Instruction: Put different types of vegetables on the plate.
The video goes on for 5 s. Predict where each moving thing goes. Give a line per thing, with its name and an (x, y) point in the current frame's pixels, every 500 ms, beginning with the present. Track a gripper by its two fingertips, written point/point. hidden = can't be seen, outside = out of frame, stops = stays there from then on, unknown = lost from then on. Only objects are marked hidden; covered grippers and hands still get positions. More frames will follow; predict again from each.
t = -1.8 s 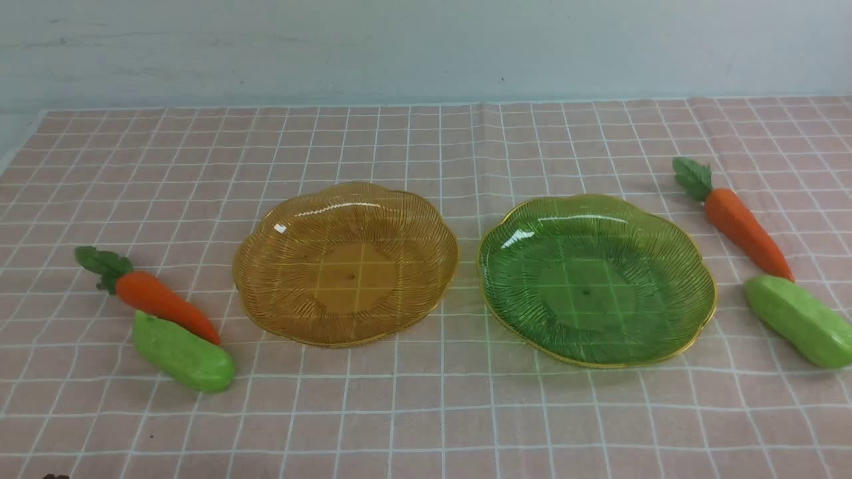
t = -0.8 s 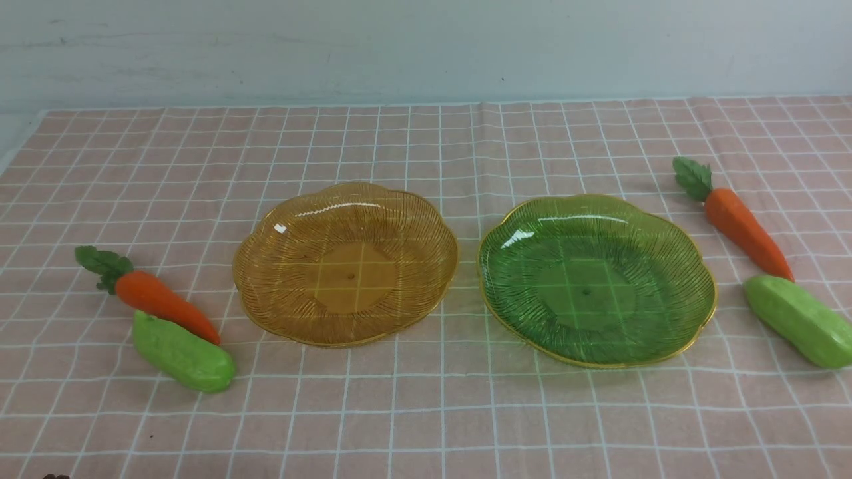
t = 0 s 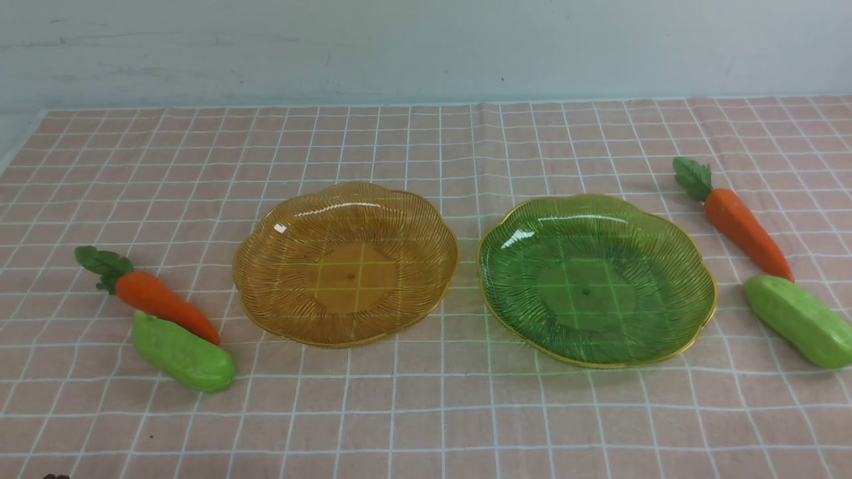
green cucumber: (800, 321) (800, 321) (800, 321) (800, 321) (800, 321) (802, 320) (809, 272) (690, 236) (624, 254) (635, 269) (632, 270)
robot's left gripper: outside outside (113, 478)/(113, 478) outside outside outside outside outside outside outside outside
robot's right gripper: outside outside outside outside (824, 309)/outside (793, 346)/outside (815, 332)/outside (644, 236)/(683, 234) (619, 262)/(668, 243) (728, 237)/(786, 229) (757, 228)/(778, 225)

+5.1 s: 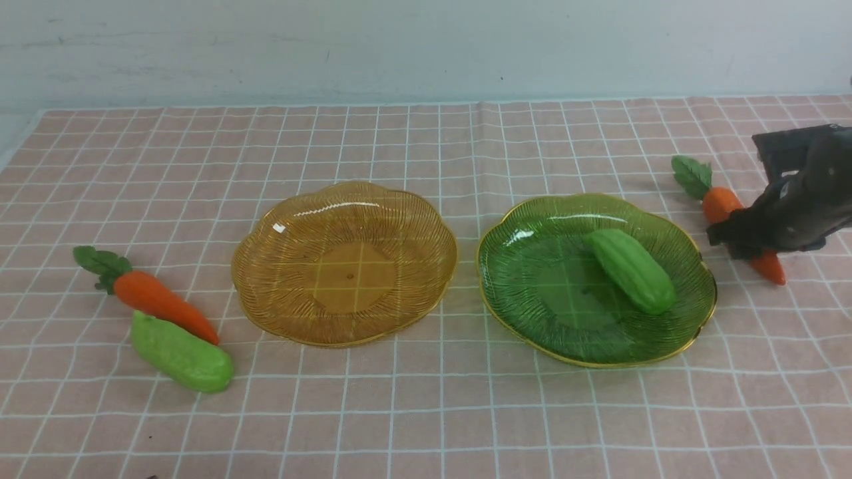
orange carrot with leaves: (733, 221) (754, 134) (494, 208) (337, 257) stops
green cucumber: (182, 353) (182, 353) (182, 353) (182, 353) (182, 353) (180, 357) (231, 300) (413, 258) (558, 271) (581, 285) (575, 287)
orange carrot with leaves: (150, 295) (150, 295) (150, 295) (150, 295) (150, 295) (150, 295) (150, 295) (150, 295) (150, 295) (150, 295) (178, 285)
robot's left gripper: outside (127, 472)/(127, 471) (176, 447)/(177, 447) (98, 388)/(153, 350) (169, 369)/(208, 333) (284, 251)/(316, 236) (494, 216)/(546, 202) (145, 177)/(146, 177) (95, 276)/(147, 261) (119, 312)/(166, 299) (246, 195)/(266, 188)
robot's right gripper: (768, 197)/(791, 194) (402, 214)/(418, 213) (371, 234)/(415, 217) (569, 70)/(572, 69) (560, 111)/(560, 111) (573, 110)/(573, 110) (754, 46)/(754, 46) (759, 51)/(759, 51) (715, 85)/(715, 85) (687, 106)/(687, 106) (667, 109)/(667, 109)

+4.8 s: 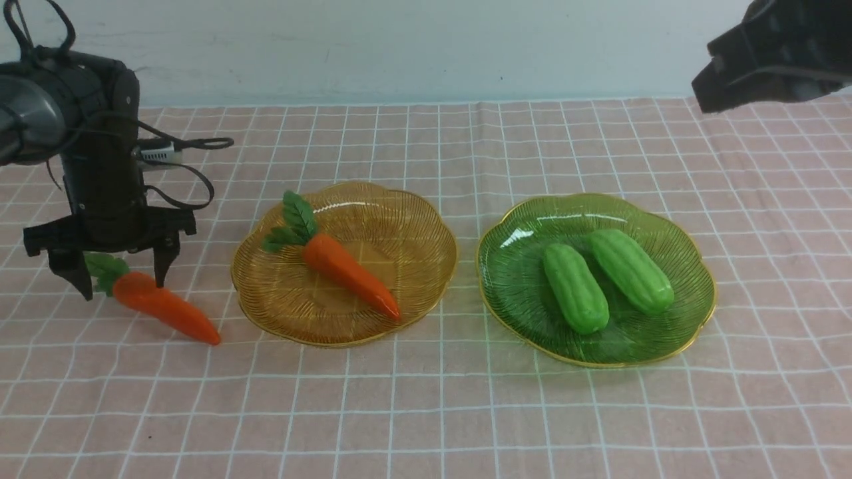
orange carrot with leaves: (150, 295) (232, 263) (314, 232) (350, 231) (365, 247) (373, 255) stops
robot's left gripper: (152, 225)/(174, 220) (323, 211)/(359, 201) (319, 135)/(322, 135) (321, 137)/(321, 137) (312, 107)/(312, 107) (292, 97)/(292, 97) (185, 81)/(185, 81) (42, 94)/(42, 94) outside outside (36, 462)/(36, 462)
robot's right gripper: (675, 108)/(675, 108) (728, 54)/(728, 54) outside outside outside outside outside stops

